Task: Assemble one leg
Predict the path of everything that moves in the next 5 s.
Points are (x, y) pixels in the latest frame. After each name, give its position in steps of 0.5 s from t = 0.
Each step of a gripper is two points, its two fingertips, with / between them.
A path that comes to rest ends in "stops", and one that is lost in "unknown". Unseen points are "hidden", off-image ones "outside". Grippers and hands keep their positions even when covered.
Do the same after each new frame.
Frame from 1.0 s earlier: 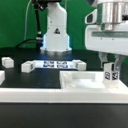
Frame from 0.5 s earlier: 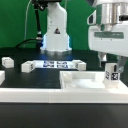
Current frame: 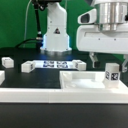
gripper: (99, 68)/(120, 71) (99, 69)/(123, 70) (101, 69)/(124, 69) (107, 69)/(118, 69) (108, 69)/(119, 70) (109, 69)/(118, 70) (112, 68)/(117, 70) (113, 68)/(116, 70) (108, 67)/(120, 71) (104, 67)/(126, 70) (101, 69)/(126, 70)

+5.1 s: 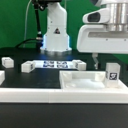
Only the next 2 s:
white table leg with tags: (112, 76) (112, 76) (112, 76) (107, 75) (101, 75)
white square tabletop: (88, 83) (88, 83) (89, 83) (85, 82) (80, 81)
gripper: (101, 69)/(126, 70) (100, 69)/(124, 70) (107, 69)/(117, 70) (106, 69)/(117, 70) (98, 68)/(108, 70)

